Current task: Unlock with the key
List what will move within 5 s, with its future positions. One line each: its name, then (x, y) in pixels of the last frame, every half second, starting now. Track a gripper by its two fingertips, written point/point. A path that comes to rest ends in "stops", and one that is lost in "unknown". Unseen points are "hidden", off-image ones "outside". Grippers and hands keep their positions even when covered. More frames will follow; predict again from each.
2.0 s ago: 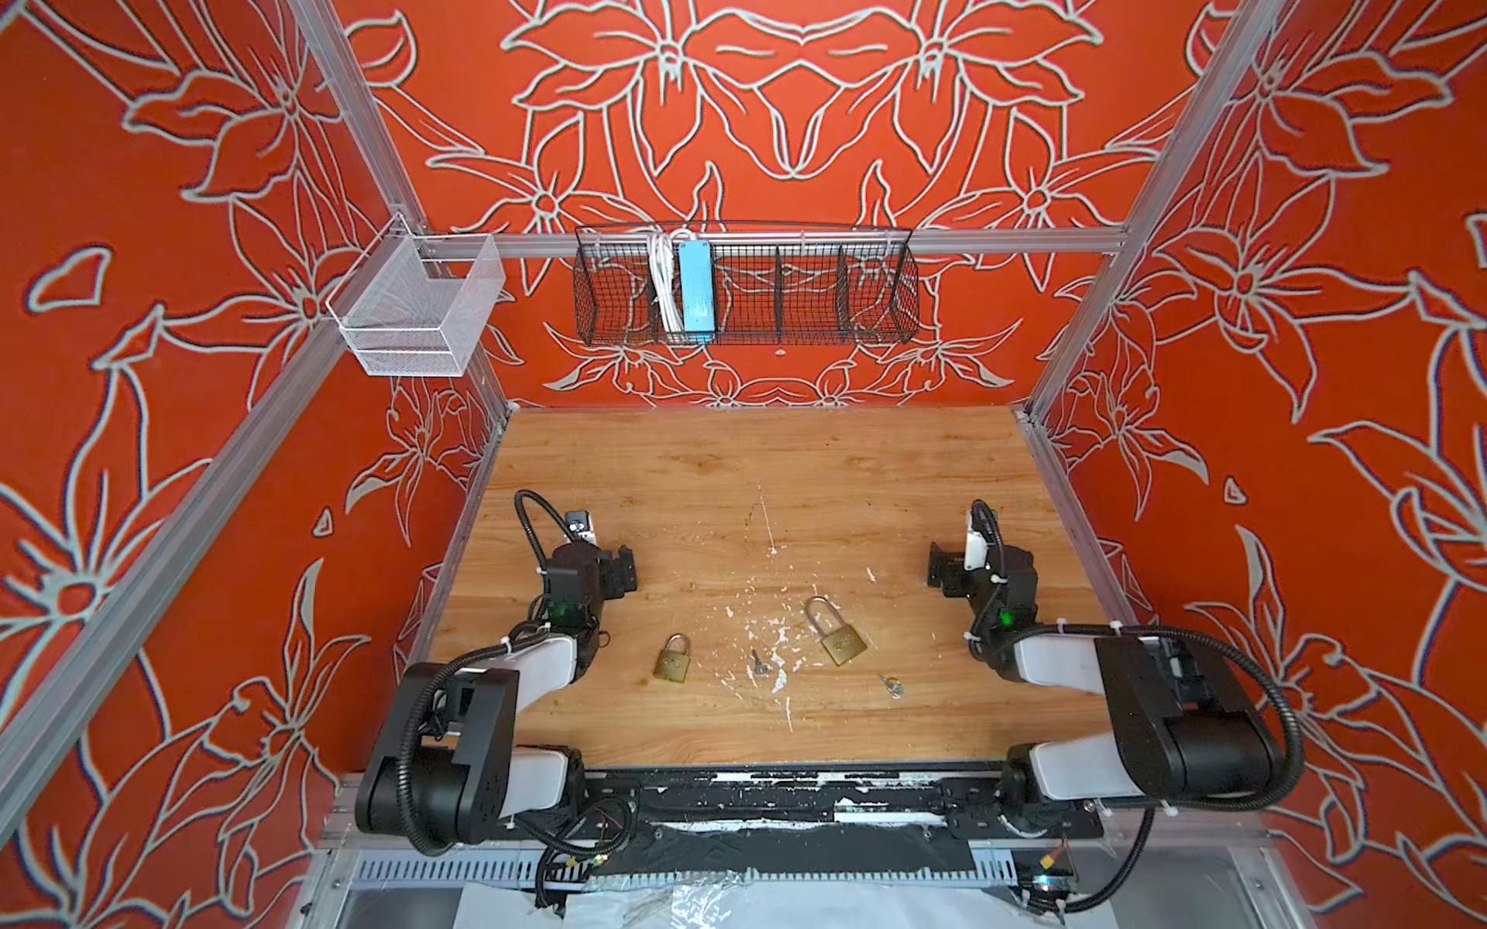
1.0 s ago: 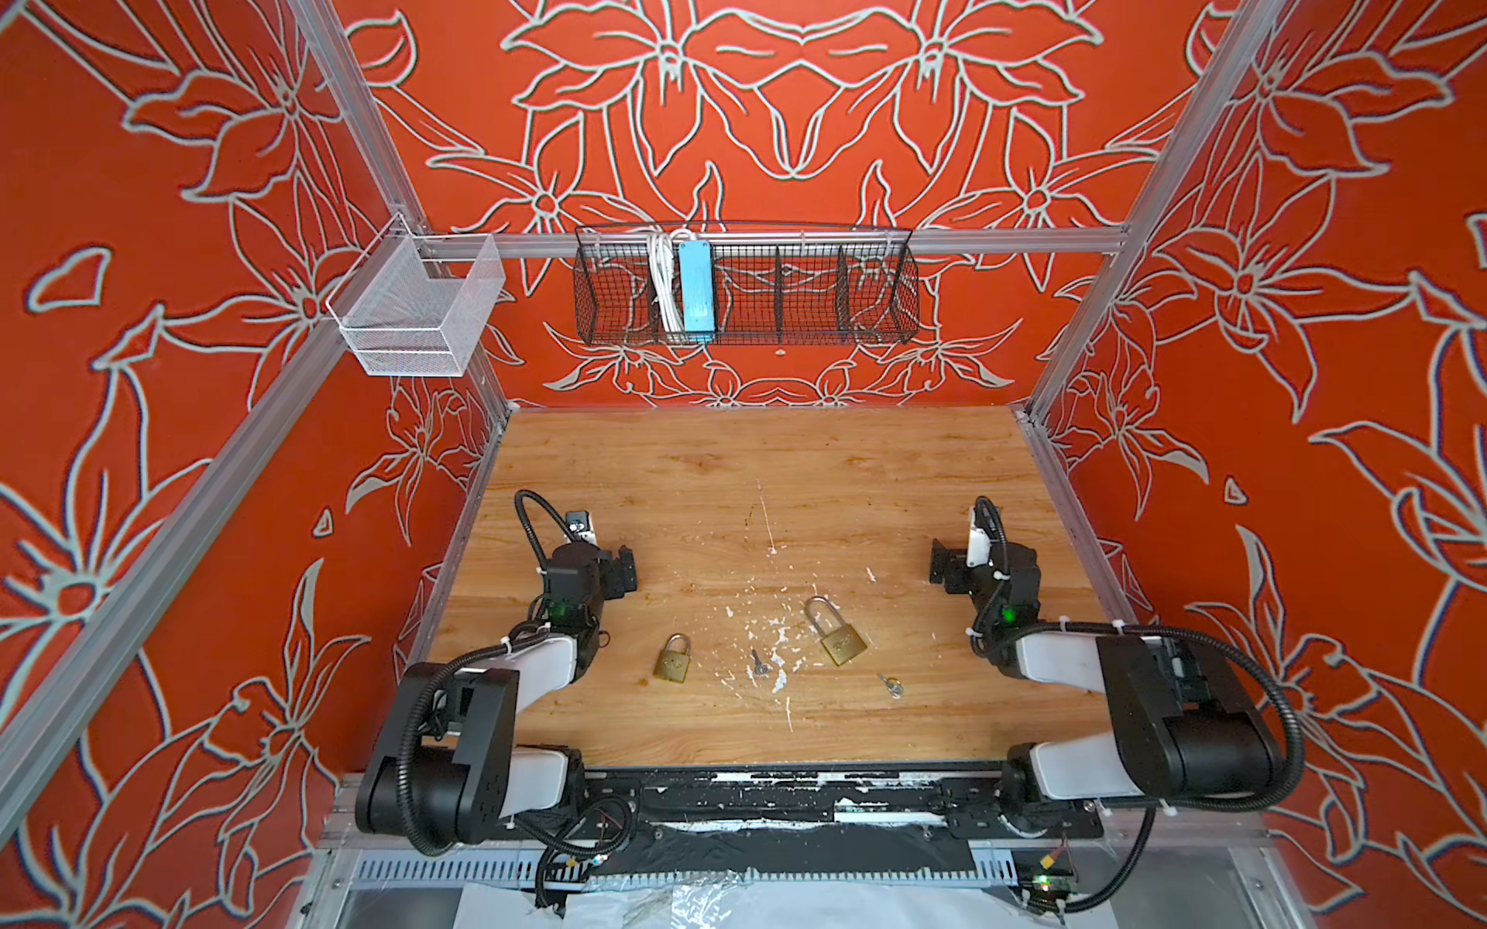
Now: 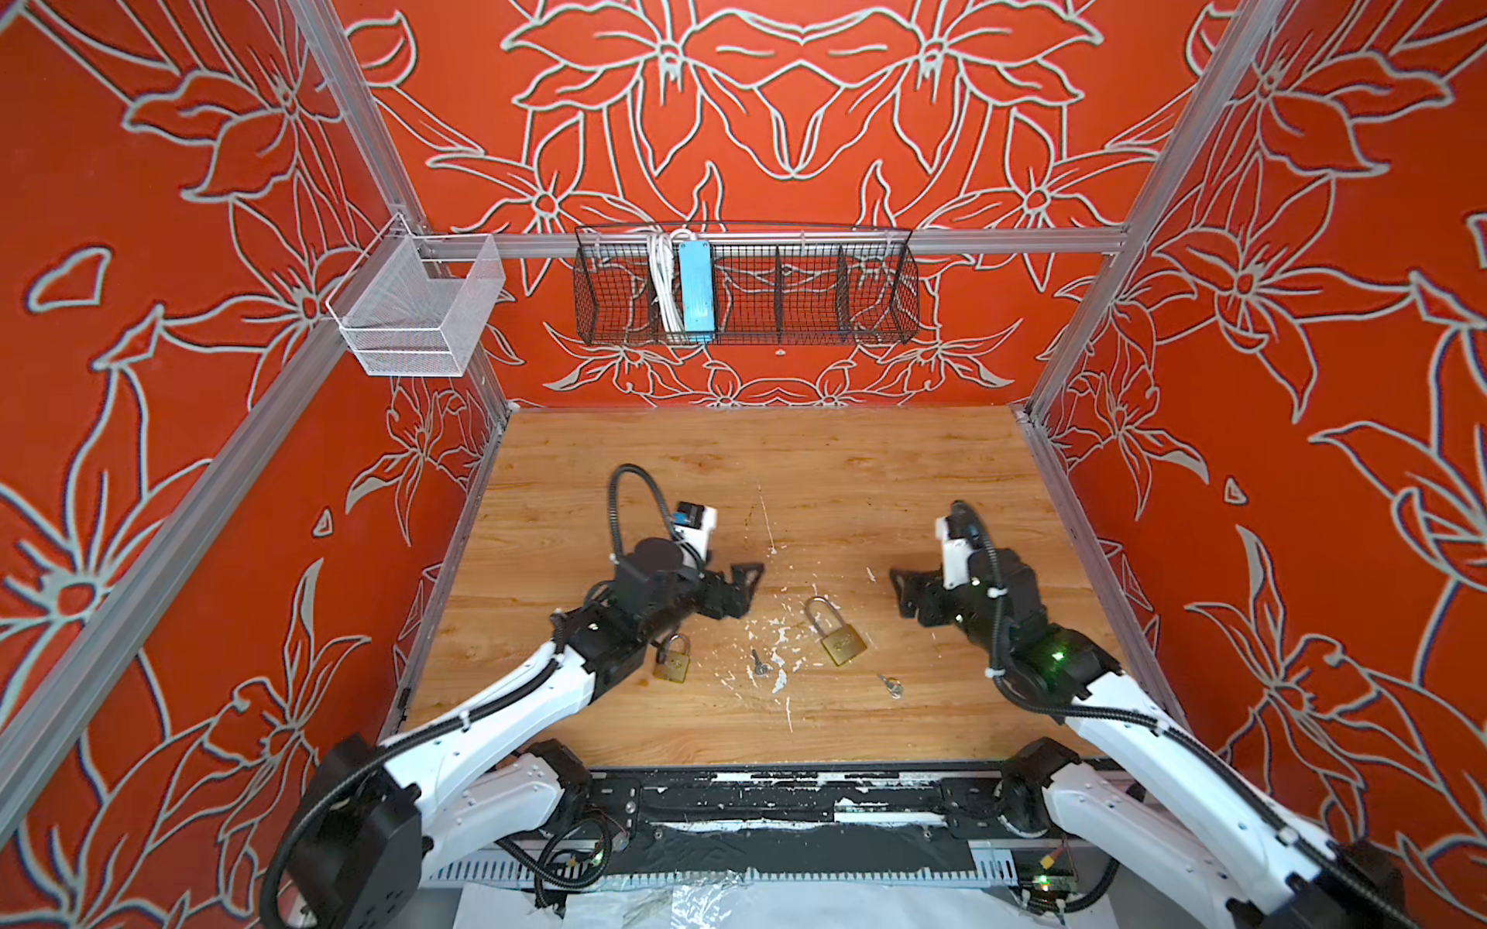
robot's left gripper: (709, 552)/(758, 565) (779, 611)/(812, 648) (775, 605)/(808, 647) stops
robot's right gripper: (895, 568)/(945, 564) (891, 667)/(921, 666) (880, 678)/(906, 676) (888, 672)/(908, 671) (885, 679)/(903, 679) (891, 678)/(899, 678) (898, 674)/(904, 674) (893, 683)/(911, 682) (881, 680)/(897, 678) stops

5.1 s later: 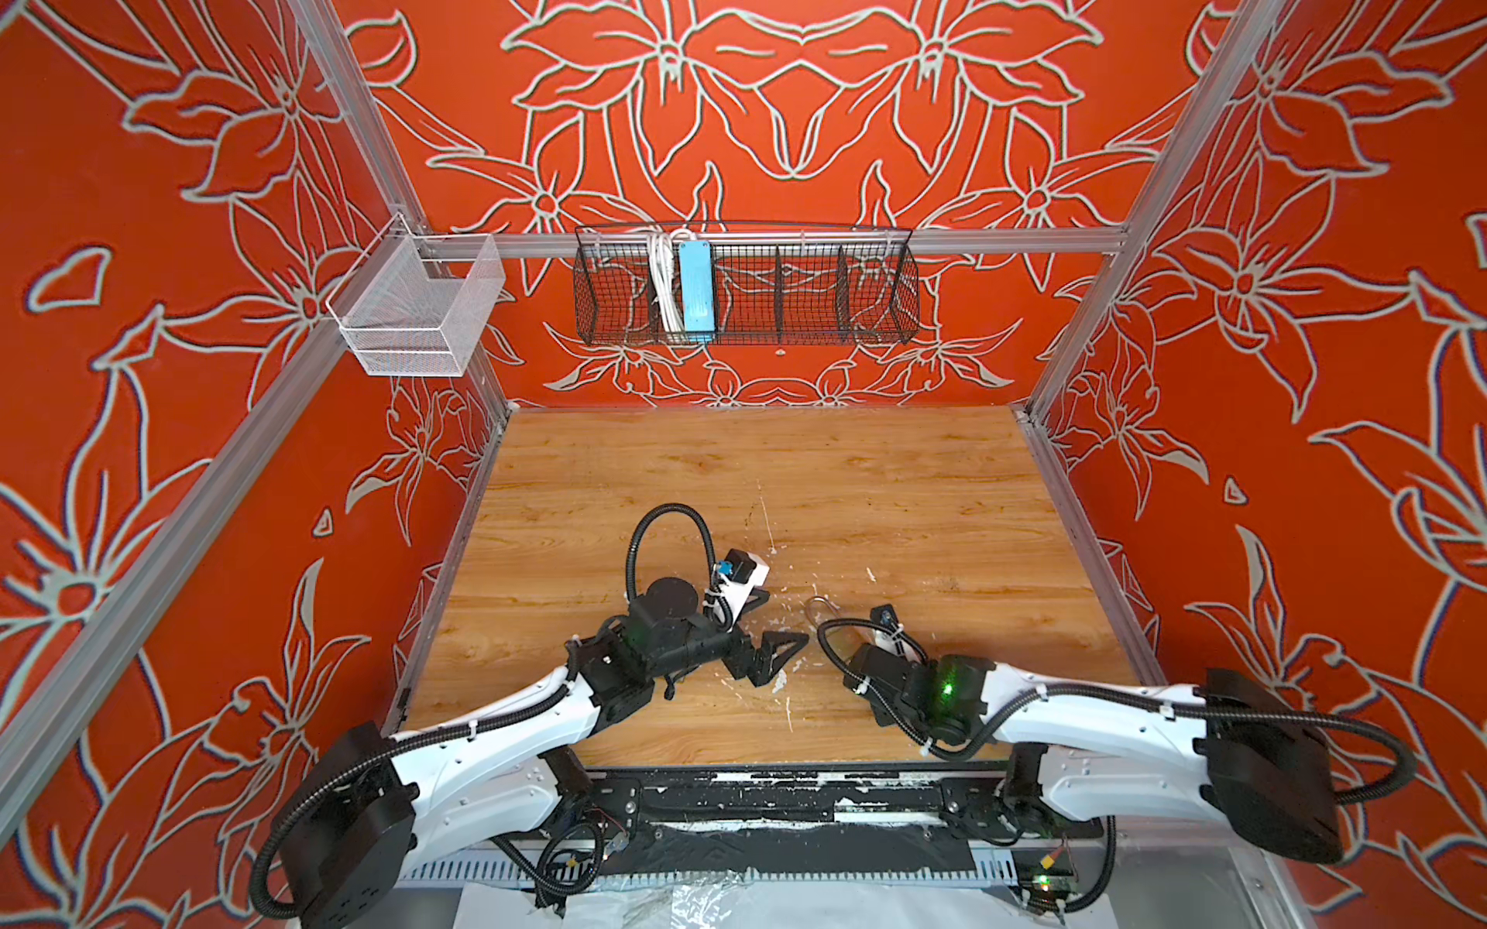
robot's left gripper: (770, 598)/(806, 640) (770, 597)/(806, 639) (769, 597)/(806, 639) (769, 598)/(805, 640) (769, 597)/(805, 639) (770, 604)/(805, 644) (788, 615)/(809, 651) (783, 626)/(794, 652) (775, 611)/(788, 633) (780, 618)/(788, 635) (783, 624)/(785, 628)
robot's right gripper: (882, 679)/(899, 674) (879, 679)/(896, 673) (874, 676)/(890, 670) (883, 673)/(892, 670) (890, 670)/(892, 670) (893, 644)/(895, 643) (856, 607)/(858, 607) (799, 605)/(801, 605) (787, 611)/(788, 610) stops

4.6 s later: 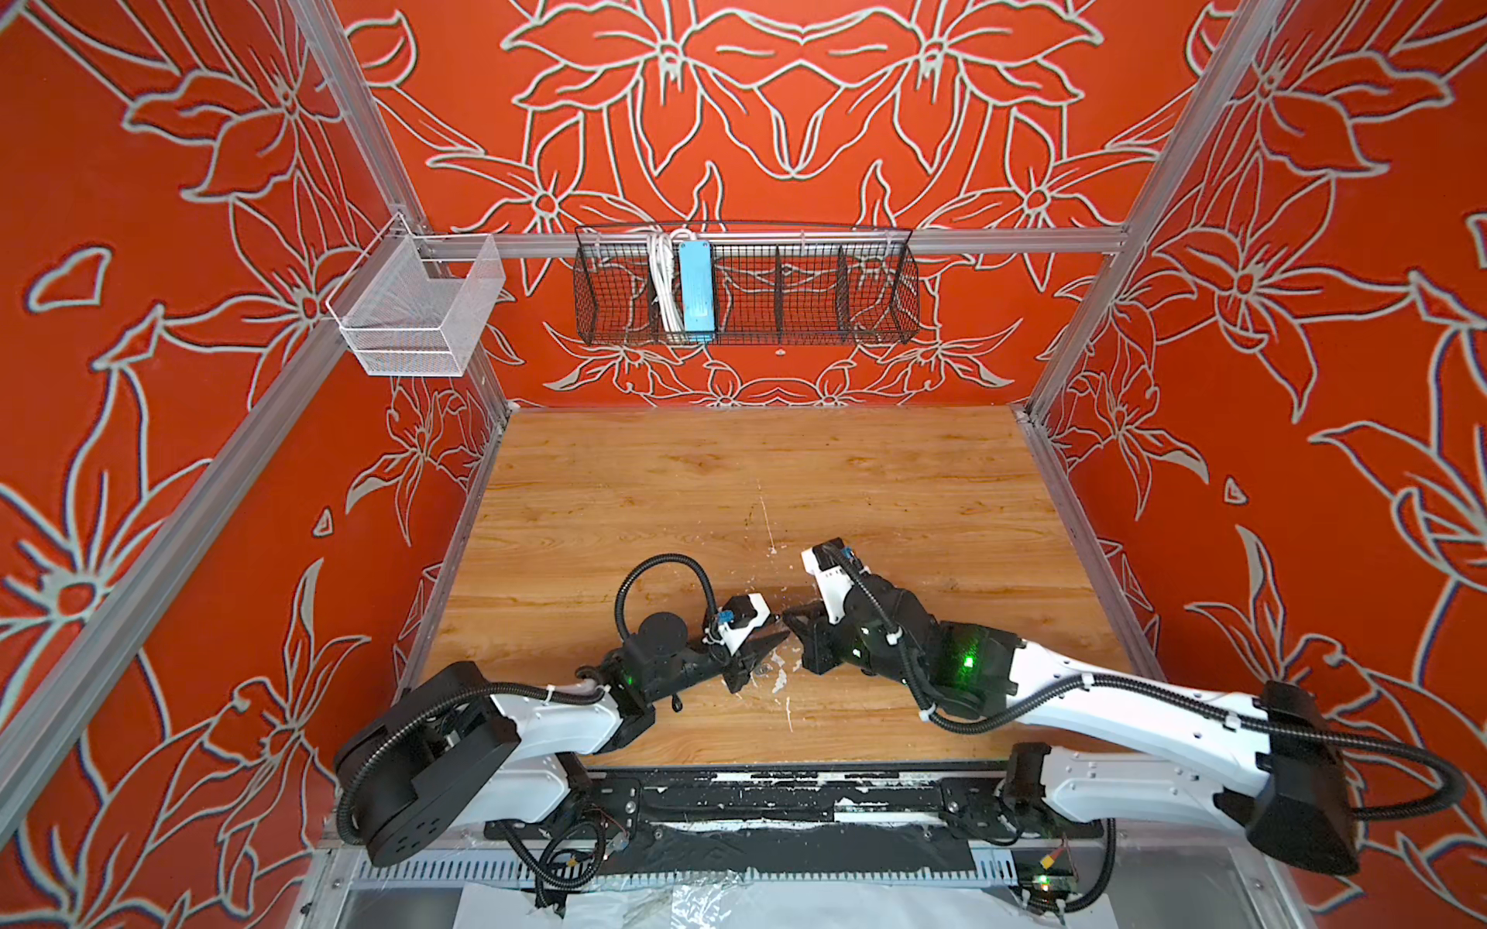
small silver key: (783, 620) (788, 622) (792, 625) (794, 632) hidden hidden hidden (811, 680) stops
robot's left gripper: (780, 619)/(789, 635) (784, 625)/(785, 628) (787, 629)/(789, 631) (789, 638)/(790, 640) (807, 620)/(808, 622) (796, 654)/(797, 657) (805, 674)/(805, 677) stops
robot's right gripper: (784, 614)/(785, 613) (785, 610)/(787, 609) (803, 609)/(805, 608) (813, 616)/(827, 612) (854, 611)/(897, 592) (875, 639)/(914, 600) (832, 680)/(849, 644) (829, 672)/(838, 650) (822, 680)/(828, 658) stops

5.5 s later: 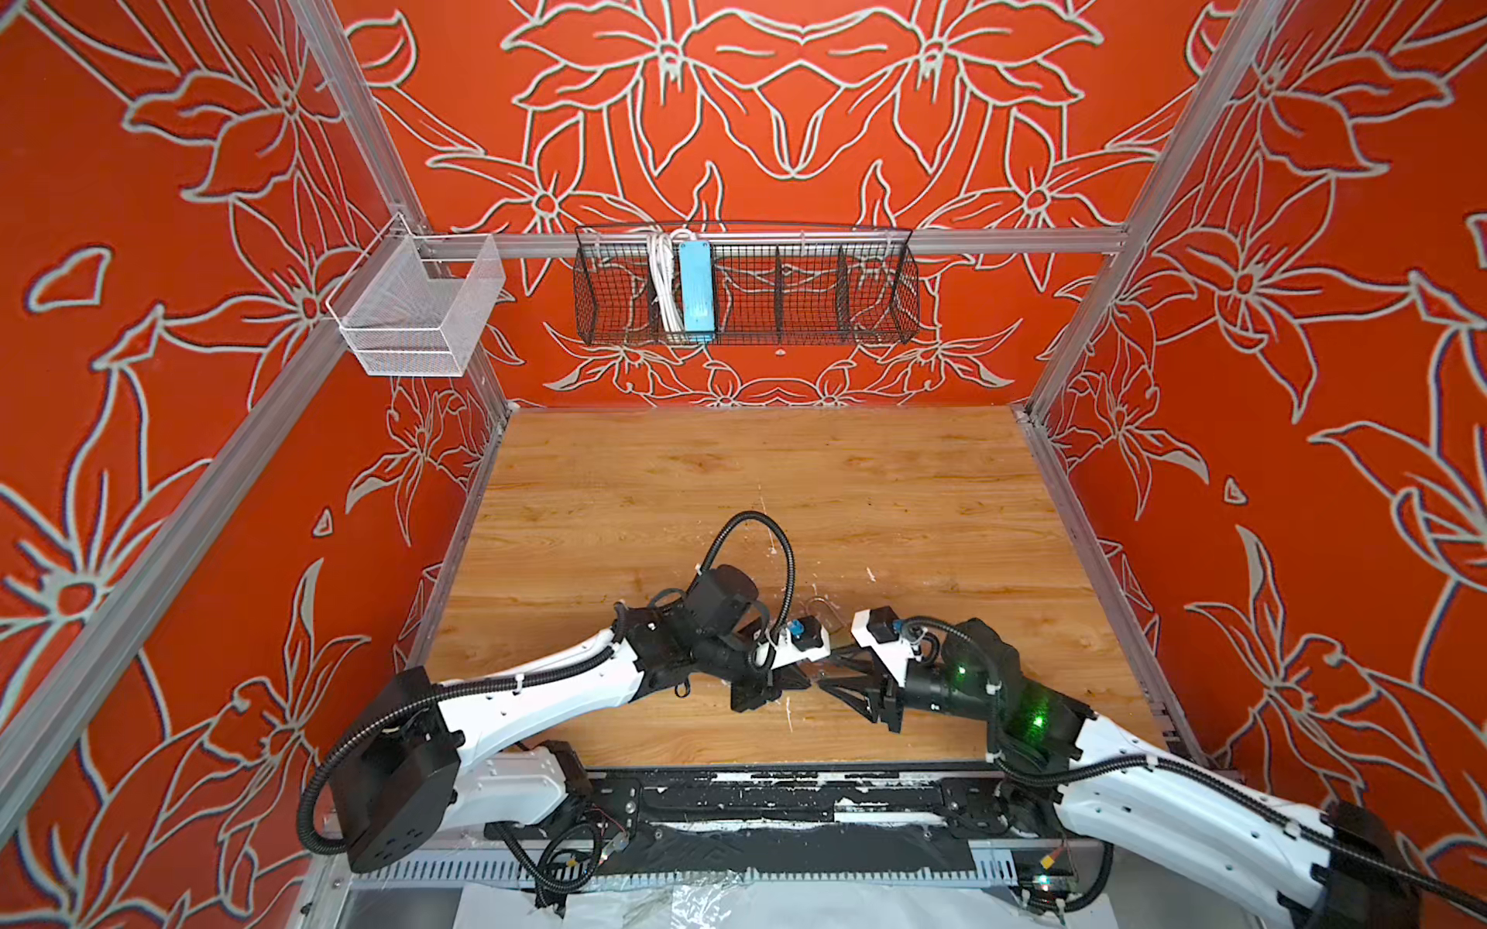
small silver key: (815, 680) (815, 684) (815, 685) (815, 683) (815, 680) (814, 679) (831, 657) (861, 622) (888, 603) (909, 598) (927, 595)
robot's left gripper: (807, 684)/(807, 687) (807, 689)/(808, 692) (808, 690)/(808, 693) (807, 689)/(807, 692) (807, 687)/(807, 690) (805, 684)/(805, 687) (800, 665)/(802, 682) (777, 622)/(790, 656) (773, 593)/(808, 627) (798, 614)/(840, 604) (800, 635)/(839, 613)
robot's right gripper: (820, 682)/(827, 655) (818, 684)/(826, 655) (812, 691)/(819, 661) (816, 679)/(821, 661) (820, 678)/(823, 667) (820, 675)/(821, 671) (820, 673)/(821, 670) (862, 624)/(864, 622) (891, 607)/(893, 606) (926, 600)/(928, 600) (941, 605)/(944, 604)

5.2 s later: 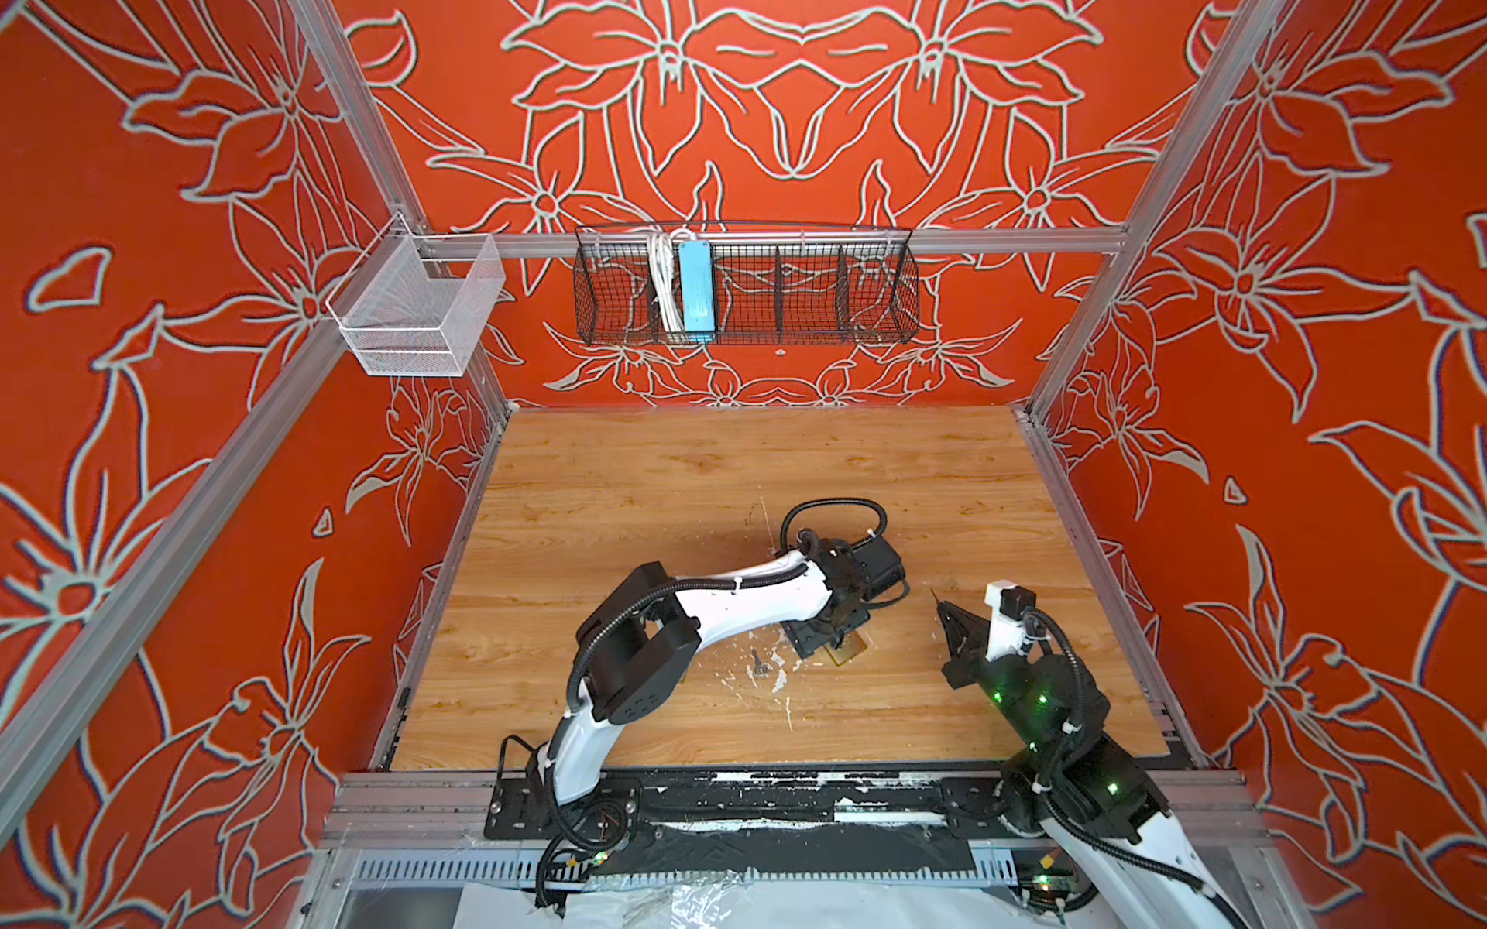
large brass padlock: (834, 629) hidden hidden hidden hidden hidden hidden (776, 576) (779, 586) (761, 578) (746, 574)
small silver key: (934, 595) (934, 595) (934, 595) (934, 595) (934, 595) (928, 597) (921, 597) (920, 597) (914, 597) (898, 585) (876, 585)
robot's left gripper: (803, 640)/(841, 617) (818, 654)/(856, 629) (824, 658)/(858, 632) (823, 656)/(851, 634) (802, 632)/(828, 615) (775, 581)/(806, 570) (751, 591)/(784, 587) (758, 586)/(790, 586) (764, 598)/(794, 601) (746, 597)/(774, 593) (740, 585)/(766, 579)
robot's right gripper: (942, 604)/(945, 604) (942, 605)/(945, 604) (942, 605)/(945, 604) (942, 605)/(945, 604) (942, 605)/(945, 604) (937, 607)/(939, 606) (928, 607)/(930, 606) (927, 607)/(929, 606) (921, 609)/(923, 608) (912, 607)/(914, 606) (880, 583)/(882, 582)

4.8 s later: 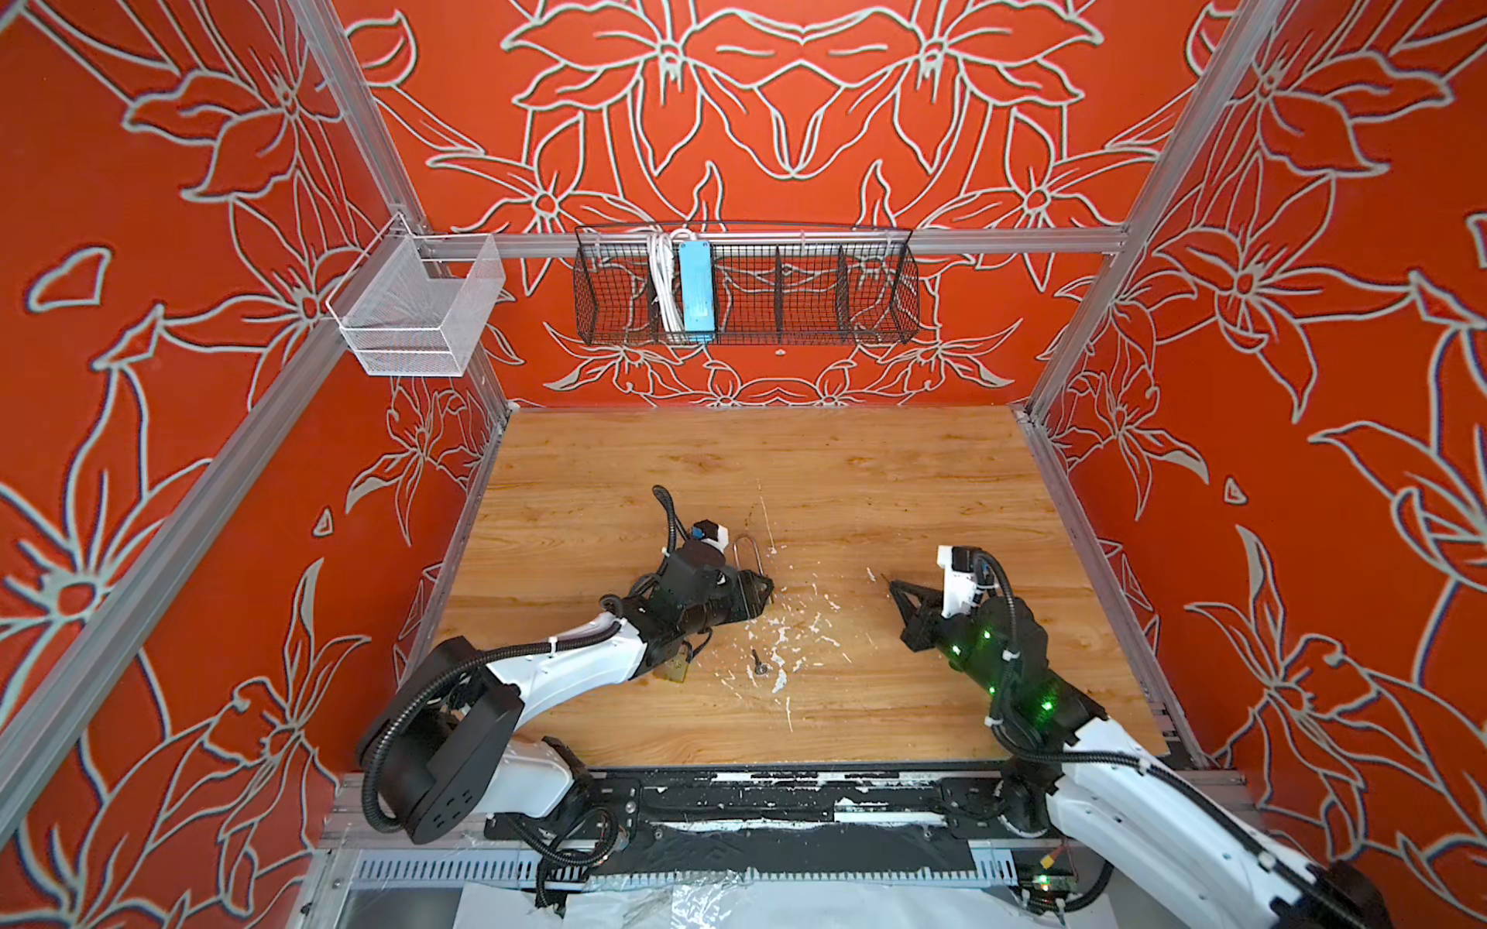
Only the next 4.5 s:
small silver key: (888, 578) (859, 595) (831, 612) (788, 615) (756, 616) stops
robot's left gripper: (743, 590)/(770, 584) (736, 587)/(762, 578) (731, 598)/(749, 580) stops
robot's right gripper: (895, 585)/(896, 585) (869, 600)/(871, 600) (846, 620)/(848, 619) (776, 622)/(778, 620) (756, 625)/(759, 624) stops

